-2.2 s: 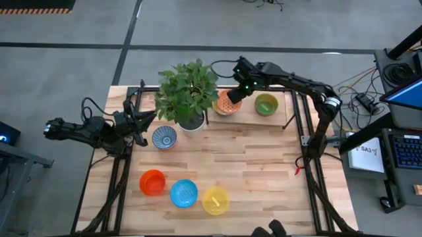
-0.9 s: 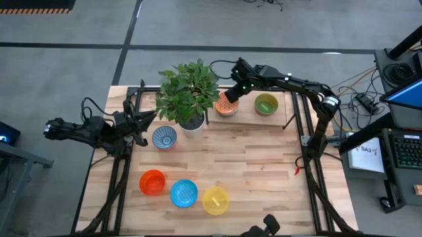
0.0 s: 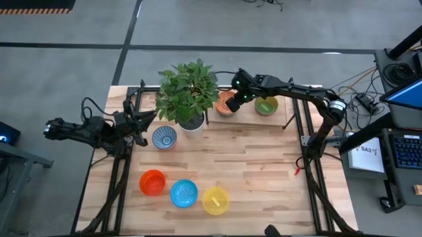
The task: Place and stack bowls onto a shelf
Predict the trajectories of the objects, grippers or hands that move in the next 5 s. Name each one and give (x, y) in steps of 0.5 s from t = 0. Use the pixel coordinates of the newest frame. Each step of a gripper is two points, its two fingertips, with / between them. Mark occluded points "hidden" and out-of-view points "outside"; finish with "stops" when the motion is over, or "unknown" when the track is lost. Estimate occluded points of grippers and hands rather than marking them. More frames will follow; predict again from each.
red plastic bowl: (152, 182) (152, 182) (152, 182) (152, 182) (152, 182) (152, 182) (152, 182) (152, 183) (158, 180) (190, 180) (211, 189)
robot's left gripper: (156, 112)/(156, 114) (156, 112)/(156, 114) (157, 113)/(157, 114) (166, 134)/(165, 135) (170, 177)/(170, 177) (154, 194)/(155, 195) (154, 191)/(158, 196) (158, 193)/(159, 195) (153, 197)/(153, 197) (195, 195)/(195, 195) (201, 199)/(201, 199)
robot's right gripper: (235, 98)/(235, 98) (234, 95)/(234, 95) (234, 105)/(234, 105) (242, 138)/(242, 138) (243, 153)/(243, 153) (243, 153)/(243, 153) (244, 155)/(244, 155) (244, 155)/(244, 155) (244, 155)/(244, 155) (243, 164)/(243, 164) (241, 176)/(237, 167)

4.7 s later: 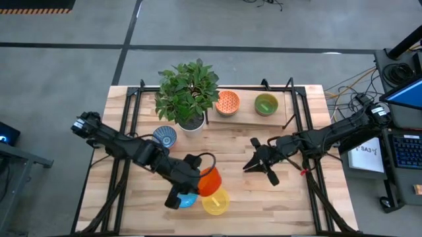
red plastic bowl: (208, 182) (212, 191) (213, 194) (213, 192) (216, 174) (254, 116) hidden (266, 105) stops
robot's left gripper: (199, 194)/(199, 194) (202, 204)/(202, 204) (203, 204)/(203, 204) (203, 202)/(203, 203) (202, 181)/(198, 190) (200, 154)/(199, 164) (197, 156)/(196, 166) (193, 153)/(192, 163) (189, 151)/(188, 161) (174, 149)/(176, 157) (163, 147)/(166, 154)
robot's right gripper: (244, 171)/(243, 169) (237, 185)/(231, 176) (226, 198)/(219, 191) (223, 198)/(223, 198) (227, 184)/(227, 184) (253, 126)/(253, 126) (261, 108)/(261, 108) (260, 110)/(260, 110) (258, 110)/(260, 107) (258, 114)/(259, 111) (254, 131)/(255, 129)

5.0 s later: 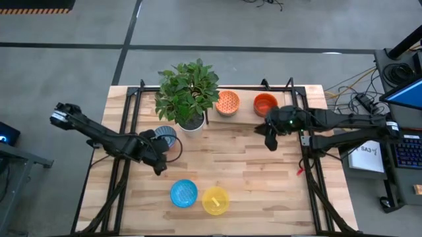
blue striped ceramic bowl: (164, 138) (164, 138) (165, 138) (173, 142) (190, 144) (214, 137) (223, 123) (225, 112) (225, 105) (225, 101) (225, 100)
robot's left gripper: (163, 147)/(166, 154) (168, 145)/(170, 151) (168, 149)/(169, 150) (174, 155)/(174, 156) (190, 162)/(190, 163) (217, 152)/(217, 153) (226, 136)/(226, 137) (231, 125)/(231, 125) (230, 116)/(230, 117) (232, 113)/(232, 113) (231, 111)/(231, 111)
robot's right gripper: (254, 131)/(255, 129) (253, 139)/(254, 137) (250, 147)/(250, 145) (250, 154)/(250, 152) (253, 164)/(253, 161) (259, 164)/(259, 162) stops

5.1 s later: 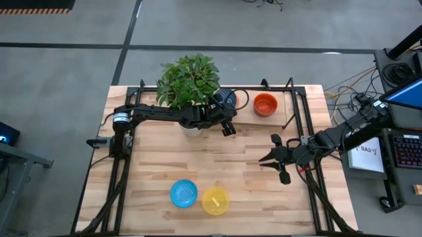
robot's left gripper: (231, 111)/(231, 111) (231, 110)/(232, 113) (230, 109)/(232, 115) (227, 126)/(228, 133) (217, 151)/(215, 159) (200, 147)/(200, 156) (193, 143)/(194, 152) stops
robot's right gripper: (260, 165)/(260, 163) (260, 165)/(260, 163) (260, 165)/(260, 163) (257, 158)/(257, 155) (244, 138)/(244, 138) (232, 120)/(232, 120) (230, 111)/(230, 111) (228, 110)/(228, 110) (227, 108)/(227, 108) (223, 104)/(223, 104) (223, 105)/(223, 105)

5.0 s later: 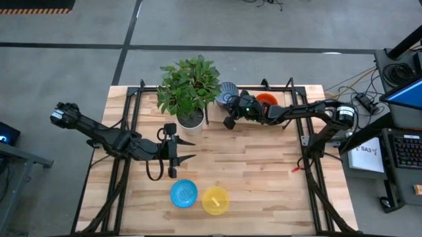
yellow plastic bowl: (216, 200) (216, 200) (216, 200) (216, 200) (216, 200) (216, 200) (216, 200) (216, 200) (216, 200) (216, 200) (219, 187)
robot's left gripper: (195, 145)/(195, 154) (195, 145)/(195, 154) (194, 145)/(195, 154) (192, 146)/(193, 154) (191, 161)/(191, 169) (190, 160)/(190, 168) (185, 136)/(187, 144) stops
robot's right gripper: (223, 105)/(223, 105) (221, 102)/(221, 102) (224, 102)/(224, 102) (230, 115)/(230, 115) (232, 147)/(232, 147) (233, 165)/(233, 165) (231, 174)/(231, 174) (228, 185)/(232, 180) (224, 187)/(228, 181) (219, 190)/(222, 185) (223, 179)/(223, 179)

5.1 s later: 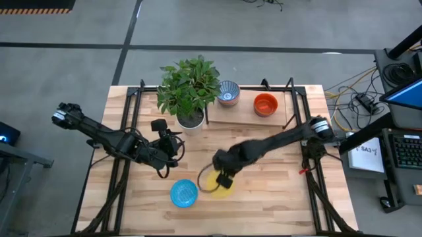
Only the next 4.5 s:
yellow plastic bowl: (220, 184) (245, 123) (266, 95) (266, 101) stops
robot's left gripper: (182, 133)/(184, 140) (182, 132)/(184, 139) (181, 129)/(184, 136) (181, 129)/(184, 136) (181, 129)/(184, 136) (181, 129)/(184, 136) (181, 130)/(184, 137) (186, 163)/(186, 171) (184, 177)/(184, 184) (182, 184)/(182, 186)
robot's right gripper: (226, 172)/(226, 172) (255, 112)/(255, 112) (277, 89)/(277, 89) (273, 91)/(273, 91) (272, 91)/(275, 90) (273, 93)/(273, 93) (271, 95)/(271, 95) (256, 122)/(256, 122) (254, 149)/(254, 149) (252, 160)/(252, 160)

